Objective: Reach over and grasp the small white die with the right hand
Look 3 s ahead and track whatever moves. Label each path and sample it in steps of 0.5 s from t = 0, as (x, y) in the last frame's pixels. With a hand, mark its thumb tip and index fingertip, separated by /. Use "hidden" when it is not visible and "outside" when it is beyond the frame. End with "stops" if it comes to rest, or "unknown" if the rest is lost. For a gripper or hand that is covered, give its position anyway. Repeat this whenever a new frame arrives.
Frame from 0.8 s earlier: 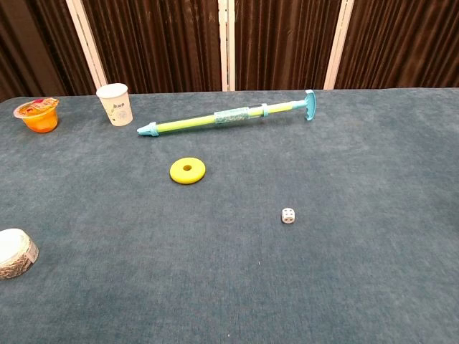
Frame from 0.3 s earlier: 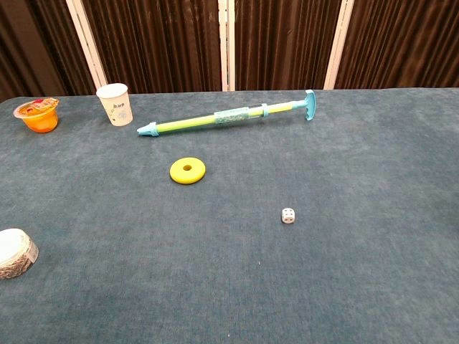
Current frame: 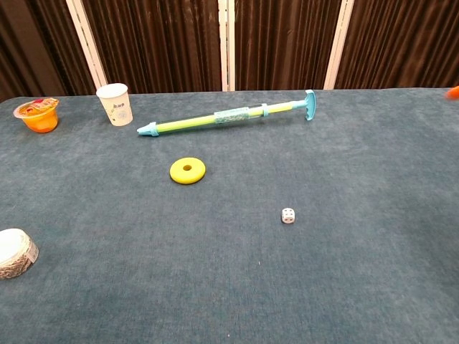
small white die: (288, 216) (288, 216) (288, 216) (288, 216) (288, 216) (288, 214) (304, 171)
right robot hand: (458, 154)/(446, 95) (361, 195)/(340, 152) (305, 218)/(291, 182) (294, 222)/(285, 196) (290, 223)/(286, 205) (290, 219)/(289, 207) (305, 177)/(306, 165)

